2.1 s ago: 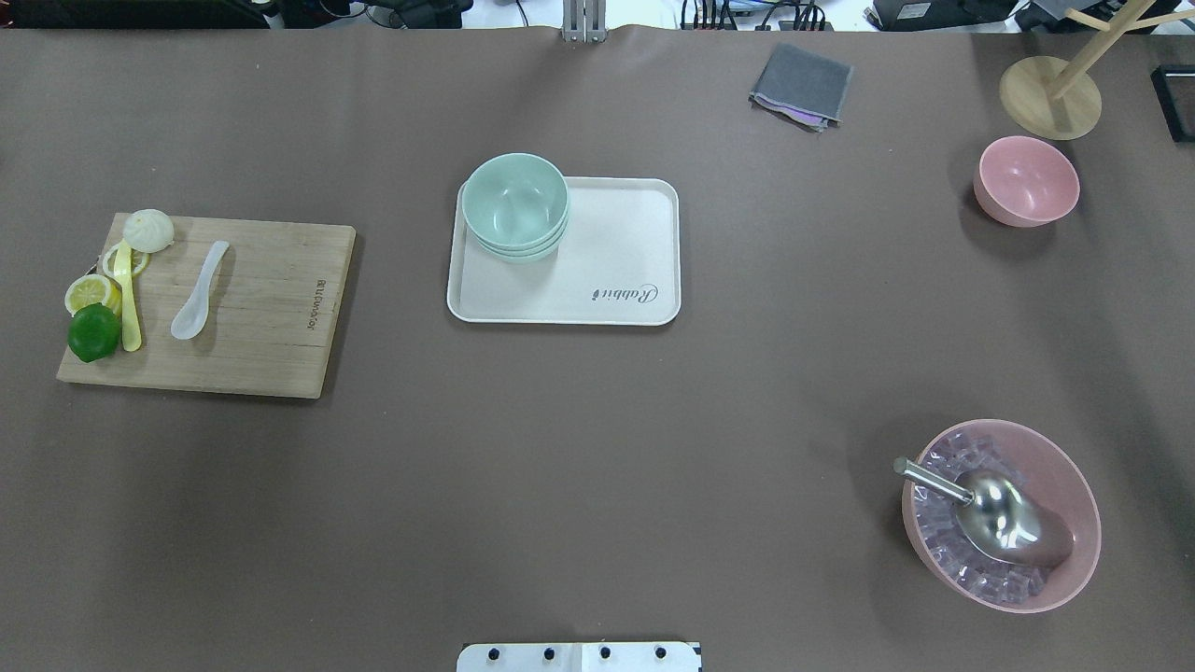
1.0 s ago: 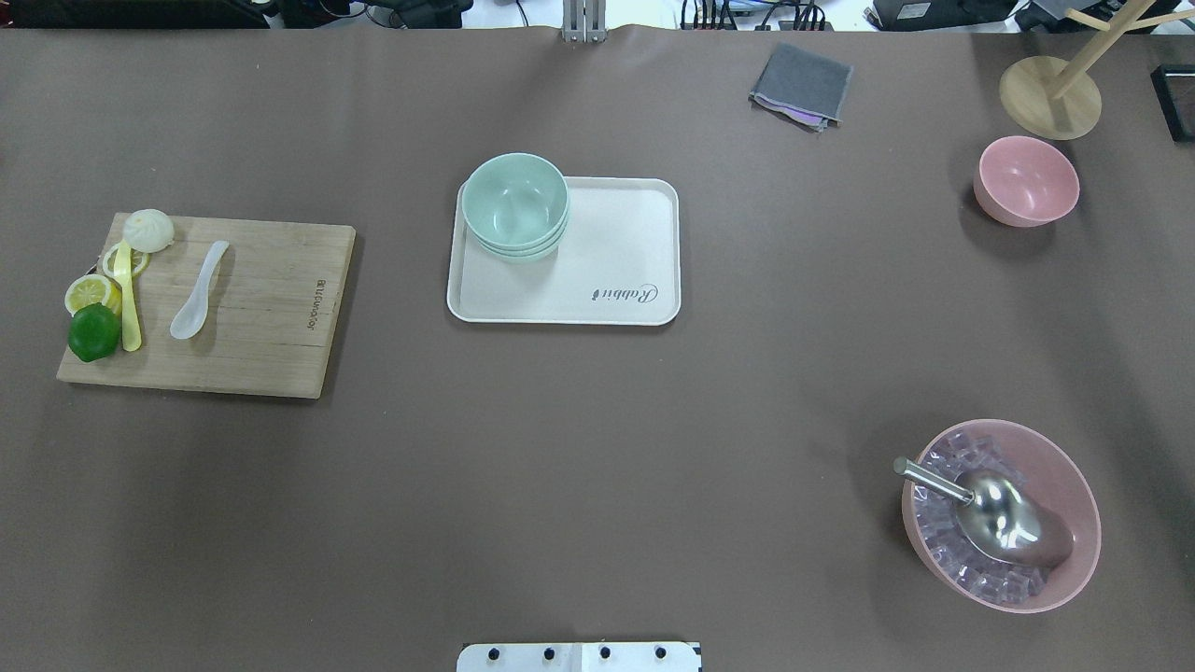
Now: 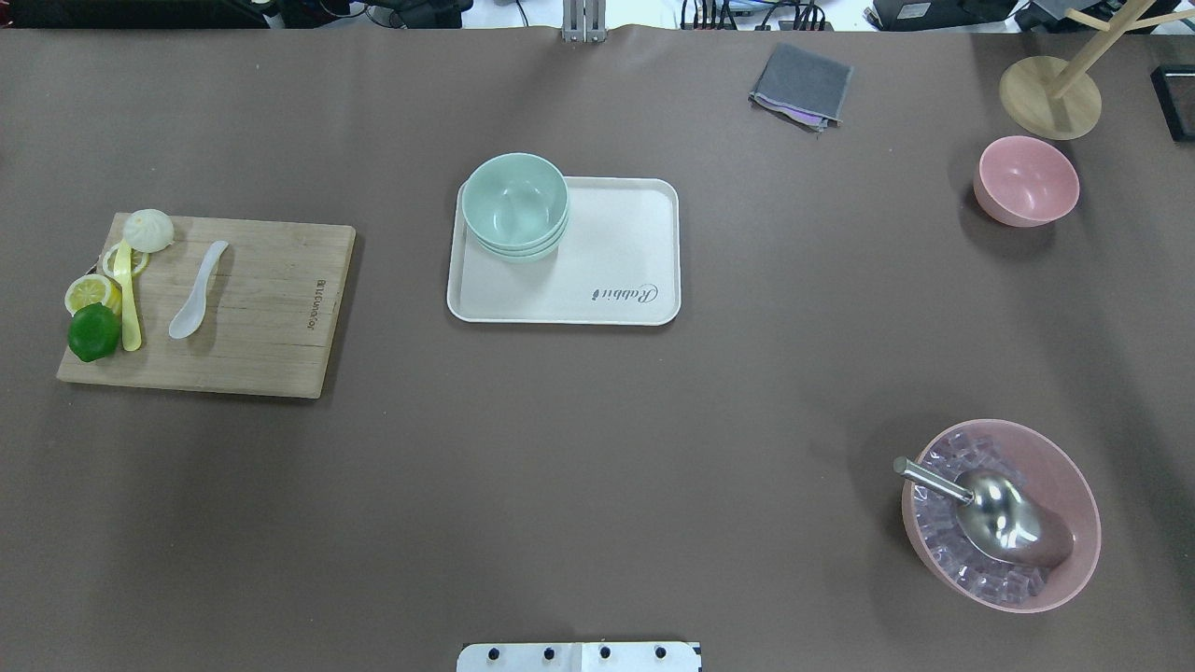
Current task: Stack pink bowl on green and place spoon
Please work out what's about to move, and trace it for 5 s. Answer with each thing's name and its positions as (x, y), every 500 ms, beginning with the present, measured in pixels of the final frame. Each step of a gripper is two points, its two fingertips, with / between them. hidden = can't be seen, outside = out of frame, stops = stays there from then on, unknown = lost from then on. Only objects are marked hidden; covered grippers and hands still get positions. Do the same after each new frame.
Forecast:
small pink bowl: (1025, 181) (1025, 181) (1025, 181) (1025, 181) (1025, 181) (1025, 181) (1025, 181) (1025, 181) (1025, 181) (1016, 176) (997, 167)
robot's left gripper: outside outside outside outside outside outside outside outside outside outside/(12, 147) (16, 165)/(74, 175)
robot's right gripper: outside outside outside outside outside outside (1190, 202)/outside (1116, 159)/(1181, 156) (1059, 167)/(1120, 171) (1044, 197)/(1103, 200) (1038, 192)/(1068, 193)

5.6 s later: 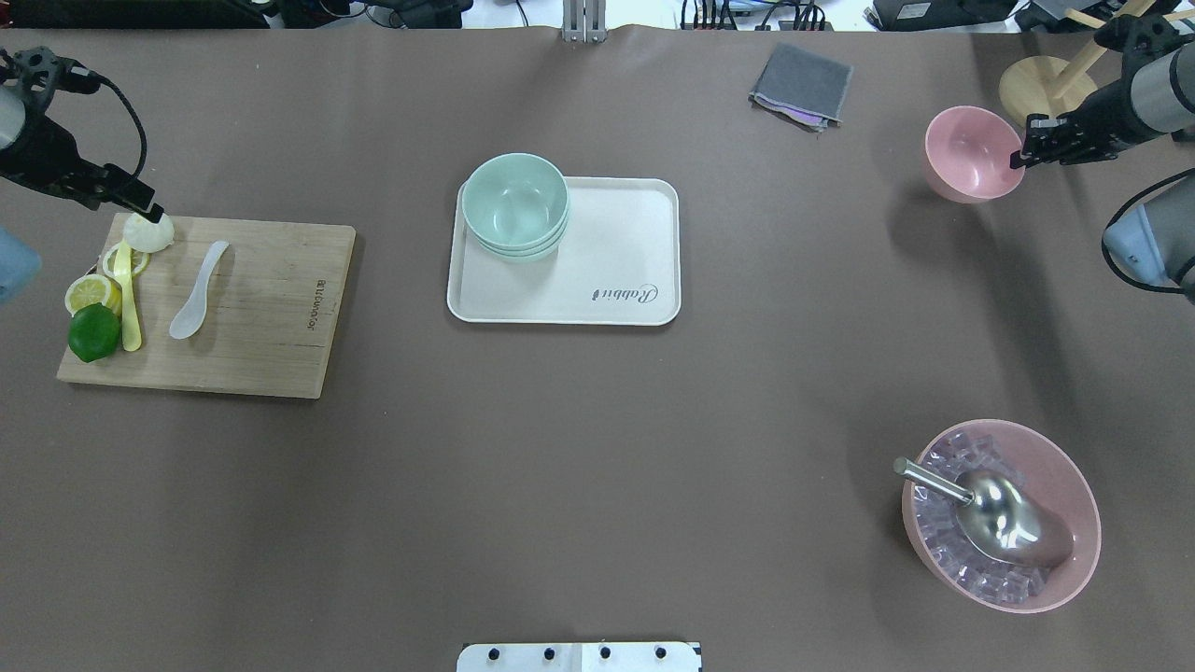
small pink bowl: (975, 155) (949, 124) (938, 115) (928, 112) (925, 112) (923, 114) (918, 113) (831, 112) (713, 114) (622, 120) (556, 129)
white ceramic spoon: (198, 295) (198, 295) (198, 295) (198, 295) (198, 295) (199, 297) (196, 303) (195, 273) (200, 226) (225, 215) (271, 237)
robot's left gripper: (99, 204)/(156, 217) (151, 208)/(210, 221) (151, 230)/(211, 240) (167, 250)/(222, 258) (182, 257)/(234, 263) (199, 269)/(236, 274) (209, 278)/(218, 279) (213, 271)/(223, 272) (215, 200)/(224, 200) (222, 176)/(229, 176) (225, 175)/(225, 175)
robot's right gripper: (1013, 163)/(1016, 164) (986, 137)/(989, 137) (976, 130)/(979, 130) (966, 127)/(968, 128) (964, 127)/(966, 128) (961, 129)/(963, 130) (957, 130)/(959, 131) (892, 115)/(894, 116) (754, 126)/(757, 127) (643, 137)/(646, 138) (584, 156)/(587, 157)

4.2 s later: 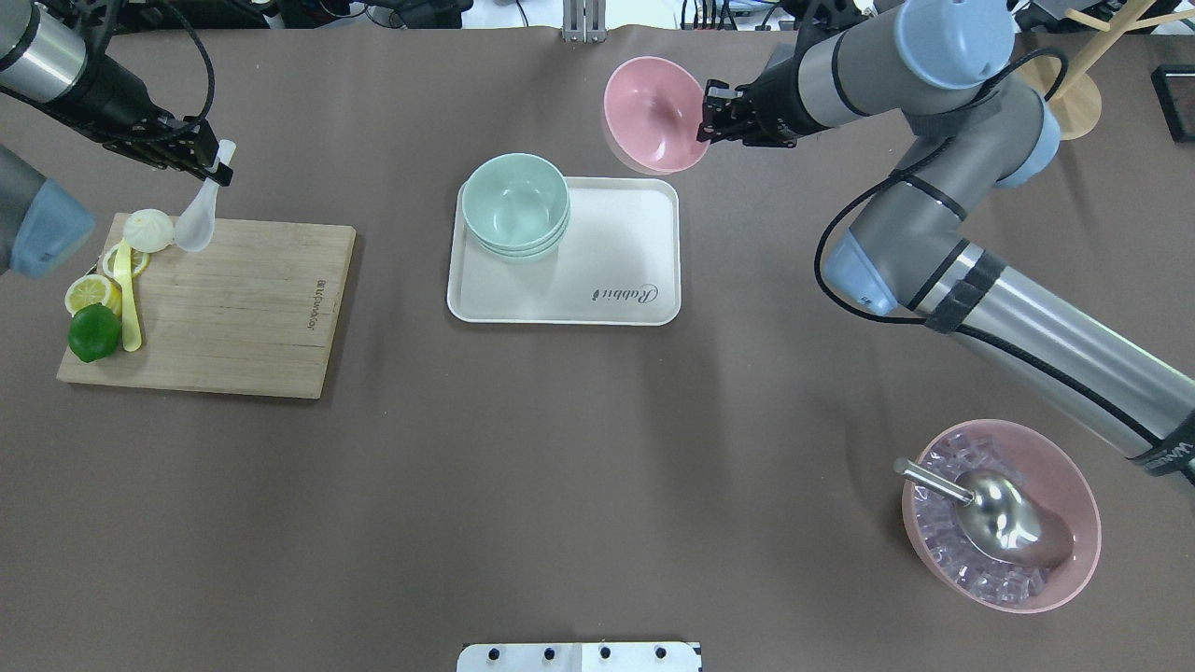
small pink bowl: (655, 116) (590, 124) (530, 133) (530, 133) (531, 133) (534, 136) (536, 139) stops
white ceramic spoon: (202, 203) (247, 226) (289, 246) stops
robot's left gripper: (219, 181)/(229, 181) (225, 175)/(225, 175) (224, 176)/(225, 176) (224, 177)/(224, 177) (236, 167)/(236, 167) (251, 169)/(267, 164) (245, 205)/(282, 196) (265, 250)/(303, 242) (272, 254)/(310, 247) (267, 251)/(303, 244) (266, 247)/(296, 241)
robot's right gripper: (701, 134)/(703, 135) (603, 145)/(605, 147) (580, 159)/(583, 160) (579, 160)/(582, 161) (580, 160)/(583, 161) (584, 163)/(587, 164) stops

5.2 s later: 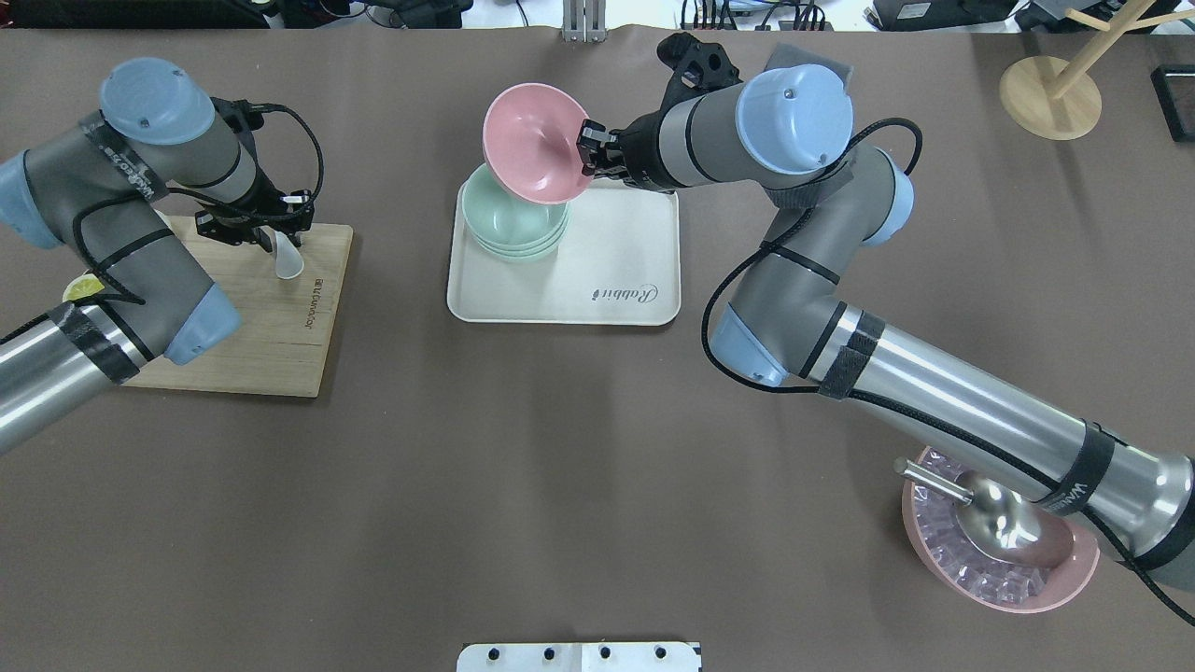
small pink bowl: (540, 144) (541, 146) (546, 150) (536, 158) (524, 164) (515, 169) (513, 192) stops
white ceramic spoon: (284, 246) (273, 236) (263, 198) (260, 189) (258, 187) (258, 187) (266, 182) (331, 153) (414, 132) (459, 153) (503, 174)
robot's left gripper: (268, 246)/(296, 240) (267, 231)/(282, 228) (260, 195)/(275, 191) (260, 180)/(274, 175) (258, 180)/(272, 176) (256, 182)/(271, 178) (257, 182)/(272, 177) (332, 139)/(347, 134) (421, 124)/(435, 119) (496, 170)/(509, 166) (520, 169)/(533, 165)
robot's right gripper: (587, 168)/(590, 169) (590, 170)/(592, 171) (595, 175)/(597, 176) (581, 197)/(584, 198) (573, 187)/(575, 188) (564, 181)/(566, 182) (548, 171)/(587, 189) (594, 132)/(653, 163) (683, 103)/(741, 130) (711, 89)/(768, 116) (718, 94)/(774, 119)

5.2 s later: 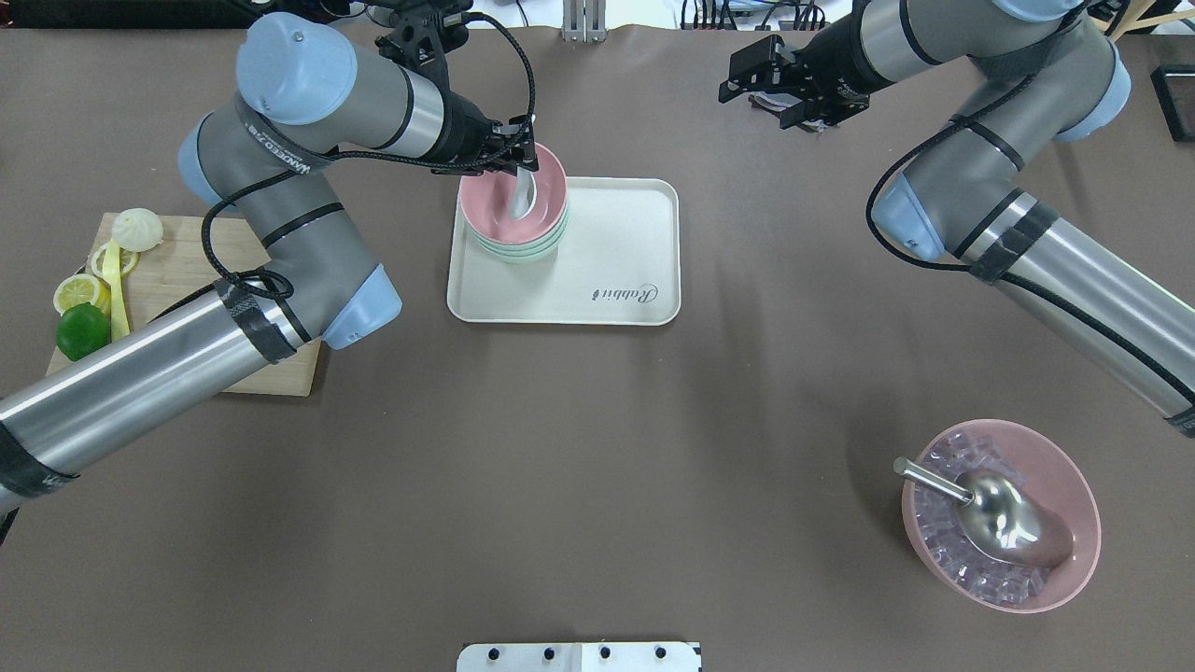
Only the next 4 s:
robot's left gripper: (519, 166)/(532, 162) (497, 146)/(526, 137) (433, 116)/(493, 96) (270, 112)/(330, 94) outside/(56, 144) outside outside outside outside
robot's right gripper: (721, 97)/(777, 121) (726, 98)/(782, 120) (758, 89)/(813, 110) (916, 115)/(968, 123) (1061, 180)/(1123, 171) (1186, 221)/outside outside outside outside

